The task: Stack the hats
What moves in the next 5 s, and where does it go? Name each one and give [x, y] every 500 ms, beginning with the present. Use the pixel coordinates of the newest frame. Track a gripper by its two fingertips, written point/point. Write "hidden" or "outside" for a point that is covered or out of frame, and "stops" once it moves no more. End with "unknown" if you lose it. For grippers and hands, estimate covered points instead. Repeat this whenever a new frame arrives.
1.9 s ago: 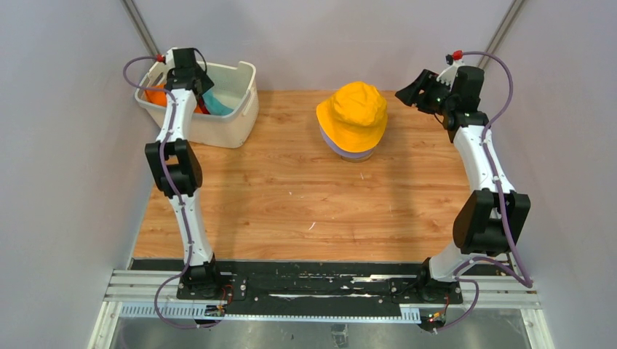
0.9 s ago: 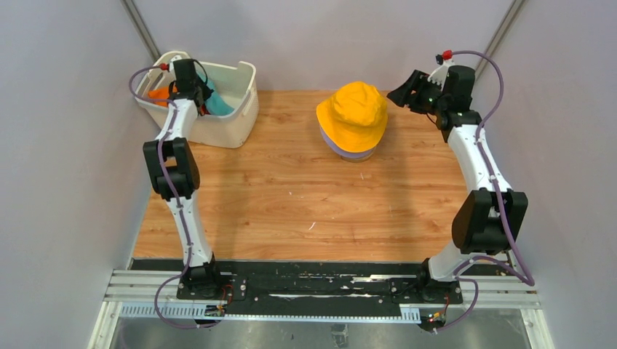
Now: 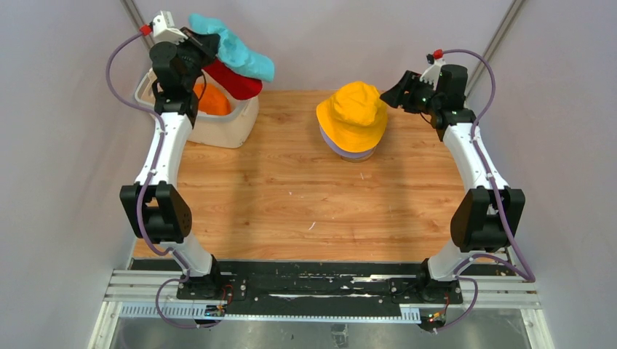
teal bucket hat: [233, 49] [223, 50] [226, 52] [231, 52] [235, 52] [238, 56] [245, 63] [250, 65] [255, 72] [287, 70] [304, 63]
red bucket hat: [226, 74] [220, 76] [223, 78] [229, 78] [234, 77] [238, 80] [245, 88] [248, 92] [236, 96] [252, 112] [268, 129]
robot's left gripper: [216, 35]/[216, 35] [206, 38]/[206, 38] [211, 45]/[211, 45] [214, 41]/[214, 41] [217, 40]/[217, 40] [220, 41]/[220, 41] [229, 49]/[229, 49] [236, 51]/[236, 51] [212, 43]/[220, 38] [205, 54]/[213, 47] [210, 64]/[219, 56]
robot's right gripper: [381, 97]/[394, 100] [371, 95]/[383, 98] [315, 69]/[323, 69] [281, 84]/[285, 87] [276, 81]/[279, 83] [276, 79]/[279, 81] [276, 78]/[277, 79] [275, 79]/[275, 79] [277, 69]/[277, 69] [293, 49]/[293, 49] [309, 36]/[309, 36]

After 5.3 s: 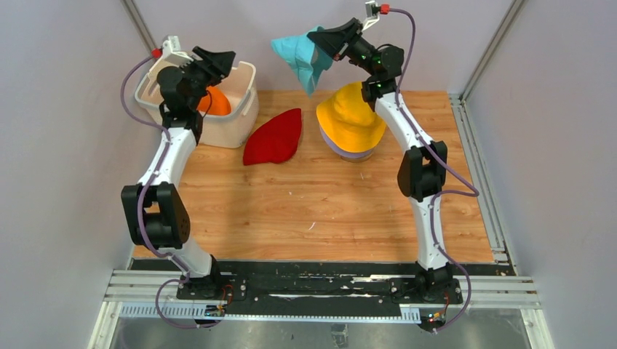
teal bucket hat: [304, 58] [314, 59] [320, 71] [341, 76] [345, 98] [351, 101] [355, 104] stops
robot's left gripper: [223, 58]/[232, 52] [263, 66]/[274, 63] [281, 74]/[292, 71] [287, 80]/[298, 77] [290, 82]/[301, 80] [293, 85]/[304, 83] [299, 91]/[311, 89] [316, 106]/[326, 103] [320, 103]/[330, 101] [317, 102]/[327, 99] [330, 105]/[330, 104]
robot's right gripper: [310, 32]/[310, 32] [319, 32]/[319, 32] [330, 47]/[330, 47] [359, 57]/[359, 57] [373, 92]/[373, 92] [388, 103]/[388, 103] [387, 122]/[387, 122] stops

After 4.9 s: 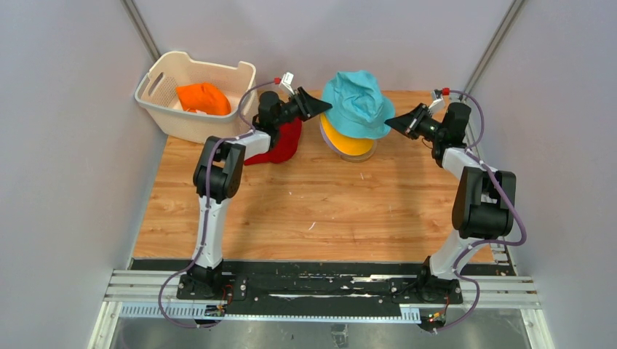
robot's left gripper: [328, 107]/[331, 105] [329, 105]/[329, 105] [326, 113]/[326, 113] [324, 116]/[324, 116] [324, 117]/[324, 117] [329, 125]/[329, 125] [343, 140]/[346, 138] [339, 159]/[348, 155] [319, 120]/[335, 115] [314, 92]/[326, 85] [322, 95]/[331, 89]
robot's right gripper: [386, 122]/[387, 122] [386, 121]/[386, 121] [385, 123]/[385, 124] [381, 125]/[381, 125] [378, 119]/[378, 119] [379, 106]/[379, 106] [378, 94]/[378, 95] [385, 91]/[389, 94] [418, 95]/[423, 100] [406, 109]/[411, 114] [403, 109]/[407, 113]

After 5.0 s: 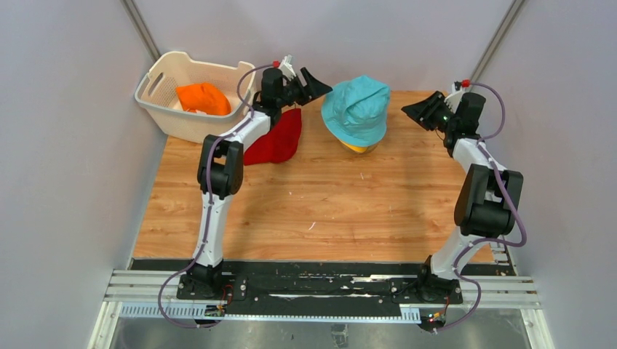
robot's left gripper: [322, 95]/[331, 89] [326, 99]/[334, 93] [332, 95]/[332, 95] [329, 107]/[329, 107] [332, 111]/[332, 111] [333, 112]/[333, 112] [332, 113]/[332, 113] [331, 114]/[331, 114] [329, 114]/[329, 113] [307, 118]/[315, 113] [289, 122]/[303, 122]
robot's right gripper: [403, 109]/[407, 113] [402, 111]/[407, 115] [401, 115]/[405, 120] [397, 118]/[400, 123] [392, 116]/[394, 121] [389, 114]/[389, 118] [388, 119]/[388, 119] [389, 123]/[389, 123] [387, 124]/[389, 126] [405, 110]/[412, 115] [407, 104]/[415, 108]

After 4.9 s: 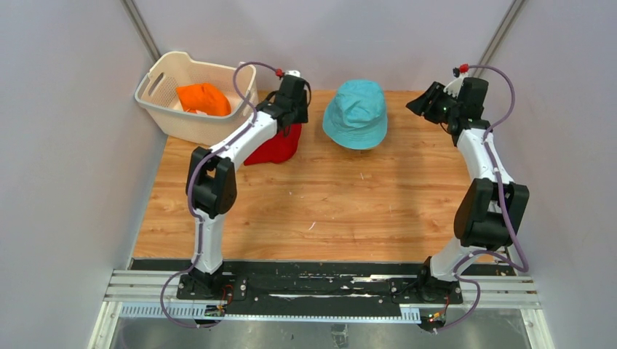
red bucket hat: [275, 139] [275, 139] [275, 137] [289, 118] [304, 84] [322, 89] [329, 69] [329, 68] [329, 71] [329, 73] [323, 75]
robot's left gripper: [288, 116]/[302, 115] [281, 140]/[294, 142] [283, 146]/[296, 148] [286, 142]/[286, 142] [282, 58]/[282, 58] [322, 71]/[322, 71] [317, 50]/[317, 50] [317, 50]/[317, 50] [318, 52]/[318, 52] [319, 56]/[319, 56] [304, 63]/[304, 63]
robot's right gripper: [407, 105]/[416, 109] [406, 104]/[414, 108] [405, 104]/[414, 108] [405, 102]/[413, 106] [390, 95]/[397, 97] [377, 75]/[379, 76] [370, 69]/[368, 70] [357, 71]/[355, 72] [353, 73]/[350, 74] [352, 73]/[351, 73] [351, 63]/[351, 63]

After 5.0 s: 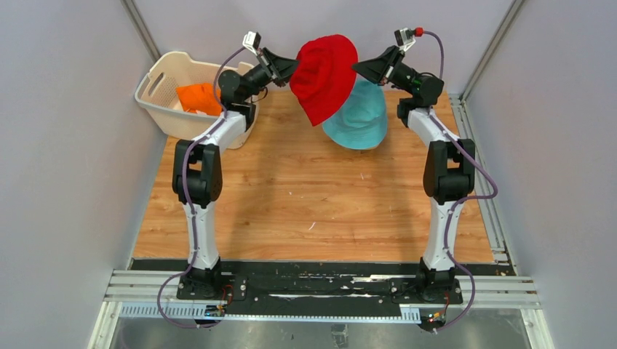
red bucket hat: [324, 76] [312, 60] [316, 70] [332, 73] [347, 81] [356, 93] [360, 105] stops
robot's left gripper: [307, 62]/[307, 62] [299, 56]/[299, 56] [300, 61]/[300, 61] [311, 67]/[311, 67] [313, 63]/[314, 59] [312, 70]/[313, 65] [309, 82]/[313, 77] [325, 99]/[332, 96] [322, 105]/[330, 102] [314, 115]/[325, 110] [324, 110]/[328, 104]
robot's right gripper: [351, 65]/[351, 65] [336, 54]/[336, 55] [341, 62]/[341, 62] [363, 69]/[363, 69] [379, 71]/[379, 71] [389, 91]/[389, 91] [391, 114]/[391, 114] [392, 119]/[392, 120] stops

